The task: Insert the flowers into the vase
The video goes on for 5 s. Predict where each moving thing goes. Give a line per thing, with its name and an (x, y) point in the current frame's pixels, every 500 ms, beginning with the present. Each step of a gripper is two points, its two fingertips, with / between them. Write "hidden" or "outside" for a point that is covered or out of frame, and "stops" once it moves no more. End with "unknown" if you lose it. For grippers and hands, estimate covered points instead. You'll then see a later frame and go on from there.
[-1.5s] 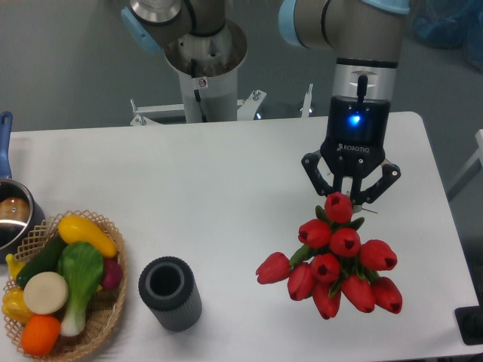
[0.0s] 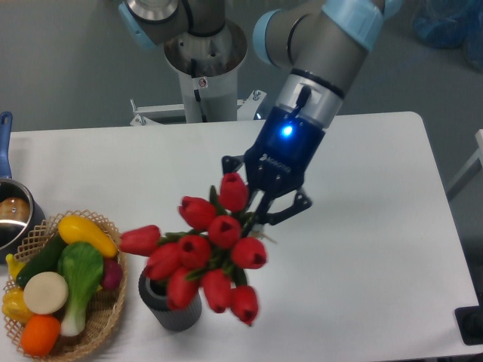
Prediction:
red tulip bouquet: (205, 250) (134, 246) (119, 232) (103, 218) (116, 204) (120, 212) (125, 224) (129, 233) (132, 243) (134, 254) (137, 260)
gripper: (241, 243)/(231, 237) (177, 248)/(168, 240) (148, 256)/(141, 247) (141, 252)/(136, 243) (146, 243)/(141, 234) (147, 248)/(142, 238) (150, 257)/(145, 247) (151, 261)/(146, 253) (151, 268)/(147, 259) (153, 277)/(149, 268) (155, 280)/(150, 271)

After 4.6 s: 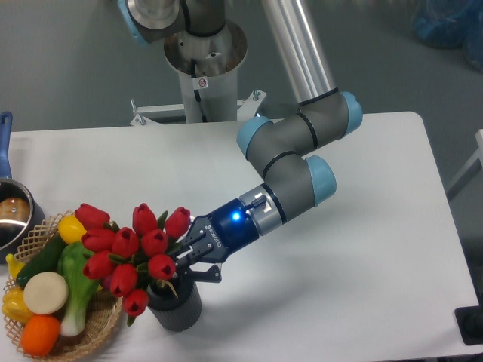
red tulip bouquet: (135, 256) (137, 261) (140, 265) (137, 267) (136, 268) (138, 268) (141, 268) stops
gripper: (154, 278)/(149, 269) (155, 280)/(150, 271) (156, 282)/(152, 273) (153, 284)/(148, 275) (153, 284)/(148, 274) (160, 291)/(147, 264) (181, 293)/(157, 250) (215, 287)/(187, 247) (260, 279)/(227, 245) (338, 216)/(295, 197) (368, 153)/(323, 140)

